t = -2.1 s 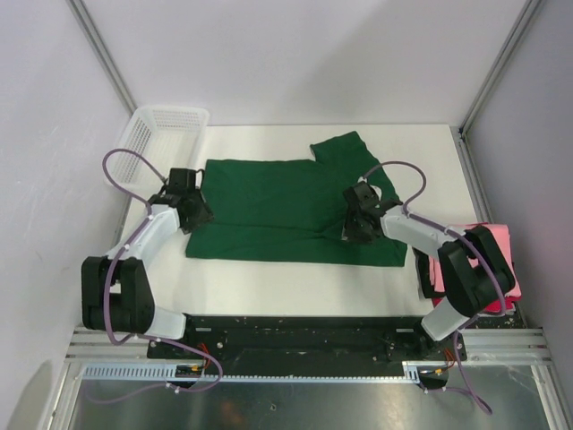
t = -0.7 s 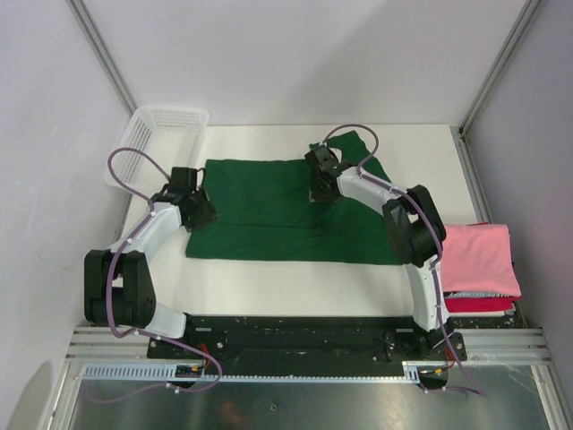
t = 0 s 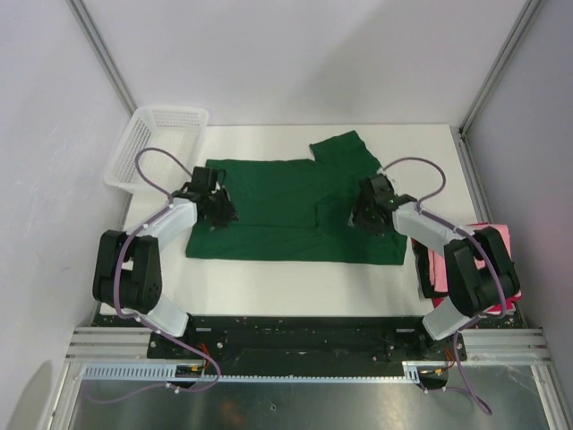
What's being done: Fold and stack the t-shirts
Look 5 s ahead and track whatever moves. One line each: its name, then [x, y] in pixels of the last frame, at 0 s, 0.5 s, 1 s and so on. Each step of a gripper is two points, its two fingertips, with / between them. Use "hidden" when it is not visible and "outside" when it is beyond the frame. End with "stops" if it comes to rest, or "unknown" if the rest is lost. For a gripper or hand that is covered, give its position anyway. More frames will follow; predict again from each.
robot's left gripper: [229, 225]/[239, 220] [236, 249]/[246, 243] [235, 258]/[245, 251] [234, 241]/[244, 234] [229, 219]/[240, 213] [222, 175]/[232, 170] [213, 159]/[224, 157] [208, 161]/[220, 159] [209, 164]/[219, 163] [212, 166]/[217, 165] [215, 166]/[215, 166]
robot's right gripper: [352, 224]/[367, 230] [379, 249]/[391, 259] [386, 260]/[398, 272] [400, 260]/[406, 268] [413, 262]/[413, 262] [401, 236]/[410, 245] [382, 203]/[392, 210] [375, 197]/[385, 203] [372, 200]/[382, 206] [371, 200]/[381, 206] [372, 161]/[382, 167]

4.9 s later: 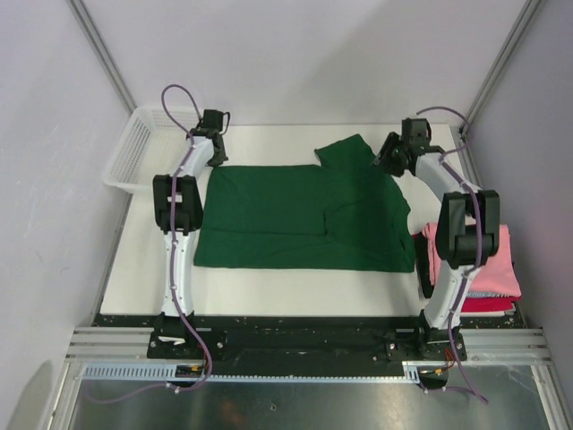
dark green t-shirt: [310, 212] [310, 212] [310, 212] [309, 211] [306, 209] [304, 223] [304, 228] stops
robot's left gripper: [215, 166]/[215, 166] [217, 169]/[217, 169] [217, 165]/[217, 165] [216, 164]/[216, 164] [211, 152]/[211, 152] [206, 174]/[206, 174] [202, 193]/[202, 193] [199, 193]/[199, 193] [195, 209]/[203, 206] [203, 202]/[210, 199] [215, 214]/[216, 214]
robot's right gripper: [373, 164]/[382, 170] [368, 144]/[380, 150] [357, 149]/[366, 153] [365, 150]/[365, 150] [375, 138]/[375, 138] [380, 179]/[380, 179] [378, 210]/[378, 210] [380, 212]/[380, 212] [380, 230]/[380, 230] [382, 224]/[390, 227] [373, 226]/[381, 229]

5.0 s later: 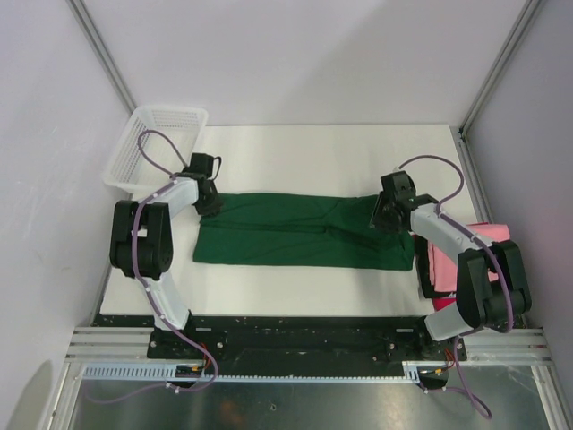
robot's left gripper: [215, 214]/[216, 214] [212, 209]/[217, 208] [208, 205]/[215, 202] [205, 203]/[213, 199] [206, 217]/[210, 215] [207, 208]/[214, 205] [269, 193]/[281, 192] [330, 204]/[343, 205] [337, 204]/[347, 205] [340, 213]/[340, 213] [332, 214]/[332, 214]
robot's right gripper: [373, 226]/[381, 229] [380, 245]/[389, 248] [382, 243]/[390, 247] [385, 240]/[394, 244] [377, 213]/[387, 217] [384, 217]/[395, 221] [385, 221]/[396, 225] [388, 225]/[391, 226] [390, 223]/[390, 223] [387, 222]/[387, 222] [384, 235]/[384, 235]

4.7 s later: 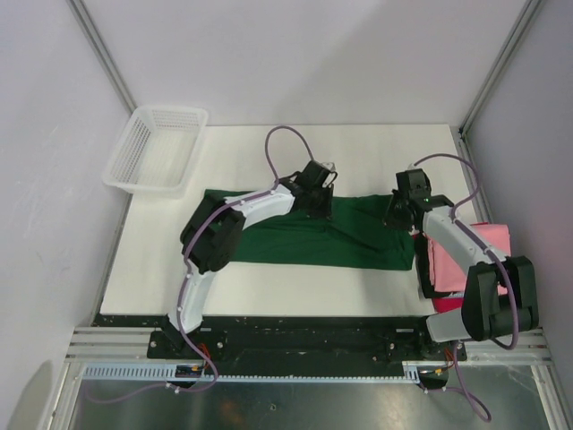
robot's left gripper: [333, 219]/[333, 219] [334, 210]/[341, 211] [345, 207]/[355, 209] [348, 207]/[355, 209] [348, 213]/[349, 213] [339, 217]/[339, 217] [329, 223]/[329, 223] [325, 230]/[325, 230] [314, 220]/[322, 221] [284, 246]/[290, 247] [279, 244]/[285, 245]
robot's right gripper: [386, 225]/[386, 225] [383, 242]/[383, 242] [383, 243]/[383, 243] [382, 241]/[382, 241] [382, 242]/[382, 242] [383, 241]/[383, 241] [380, 244]/[380, 244] [376, 257]/[379, 258] [378, 251]/[386, 254] [380, 270]/[386, 274] [391, 270]/[397, 276]

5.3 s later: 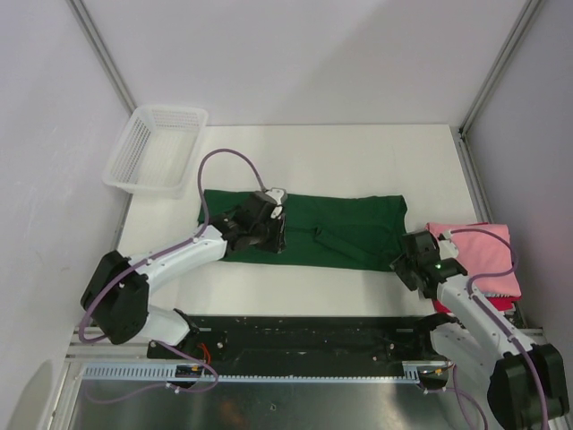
dark green t-shirt: [304, 230] [301, 228] [301, 203] [303, 198] [310, 204] [325, 215] stops
robot's left gripper: [278, 244]/[284, 246] [274, 240]/[280, 241] [265, 240]/[271, 241] [258, 247]/[263, 248] [267, 256]/[272, 257] [340, 280]/[345, 281] [320, 265]/[327, 267] [285, 280]/[288, 280] [272, 279]/[276, 280] [264, 265]/[271, 266] [258, 267]/[267, 268]
robot's right gripper: [394, 267]/[402, 277] [391, 255]/[393, 258] [386, 183]/[390, 187] [381, 150]/[395, 158] [387, 158]/[403, 167] [387, 194]/[403, 203] [362, 247]/[375, 252] [335, 285]/[340, 286] [328, 306]/[334, 307] [335, 303]/[347, 306] [335, 306]/[347, 310]

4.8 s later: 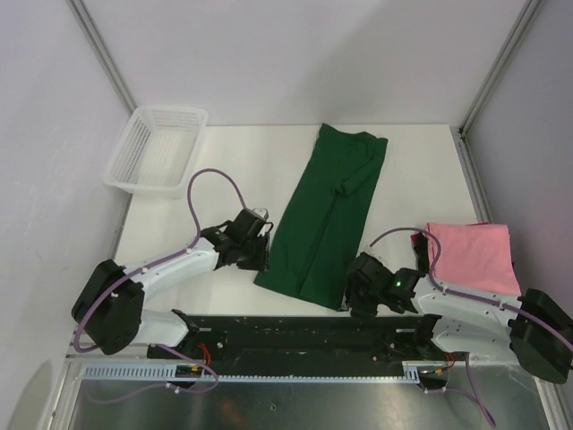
dark green t-shirt: [327, 218] [327, 218] [331, 218] [337, 220] [337, 220] [338, 222] [338, 215] [338, 201] [339, 197] stops
robot's left gripper: [259, 266]/[268, 267] [255, 272]/[263, 273] [256, 277]/[265, 278] [273, 289]/[283, 291] [280, 290]/[284, 290] [286, 294]/[286, 294] [294, 273]/[294, 273] [314, 212]/[314, 212] [310, 195]/[310, 195] [306, 192]/[310, 191] [293, 195]/[296, 194]
robot's right gripper: [338, 309]/[351, 313] [334, 303]/[343, 308] [352, 303]/[352, 303] [361, 309]/[362, 310] [358, 309]/[364, 312] [362, 313]/[362, 313] [355, 282]/[355, 282] [366, 225]/[366, 225] [373, 217]/[373, 217] [370, 208]/[376, 212] [351, 202]/[356, 204]

